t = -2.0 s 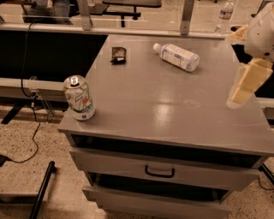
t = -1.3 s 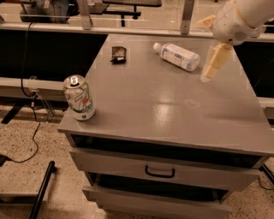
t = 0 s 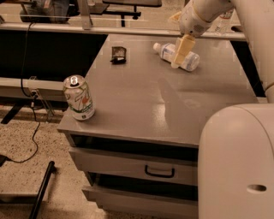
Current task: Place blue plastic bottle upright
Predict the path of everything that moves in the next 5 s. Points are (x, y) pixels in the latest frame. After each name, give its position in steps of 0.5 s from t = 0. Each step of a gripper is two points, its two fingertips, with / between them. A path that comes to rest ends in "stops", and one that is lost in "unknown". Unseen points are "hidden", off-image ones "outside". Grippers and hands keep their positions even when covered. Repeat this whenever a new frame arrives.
clear plastic bottle with blue label: (177, 56) (177, 56) (177, 56) (177, 56) (177, 56) (174, 58) (166, 53) (163, 42) (169, 31) (174, 29) (174, 37)
robot gripper with yellow fingers: (175, 65)/(170, 20) (170, 65)/(170, 20) (165, 64)/(171, 21) (161, 67)/(172, 26) (158, 71)/(173, 31) (158, 67)/(168, 43) (153, 59)/(159, 44) (149, 48)/(155, 33) (154, 36)/(159, 21) (159, 33)/(164, 18) (157, 41)/(163, 26)

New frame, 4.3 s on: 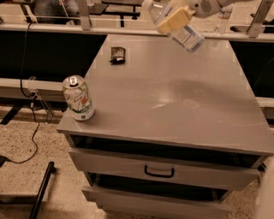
clear plastic bottle with blue label: (175, 26) (174, 34) (174, 39) (173, 43) (173, 50) (174, 47) (175, 45) (171, 46) (164, 52) (157, 60) (152, 65)
robot gripper with yellow fingers: (159, 30)/(164, 15) (158, 38)/(163, 23) (157, 41)/(164, 27) (157, 42)/(166, 28) (160, 46)/(170, 33) (163, 41)/(176, 31) (167, 37)/(181, 30) (161, 39)/(176, 30) (153, 47)/(168, 38) (145, 56)/(161, 44) (140, 63)/(157, 48)

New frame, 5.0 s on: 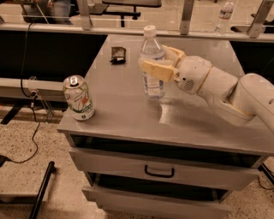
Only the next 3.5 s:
clear plastic bottle with blue label: (152, 65) (151, 69) (150, 72) (149, 72) (150, 72) (152, 73) stops
robot gripper with yellow fingers: (140, 63)/(157, 48) (139, 68)/(155, 52) (138, 70)/(154, 55) (137, 70)/(153, 55) (134, 75)/(158, 51) (133, 81)/(163, 48) (134, 85)/(166, 47) (161, 89)/(190, 49)

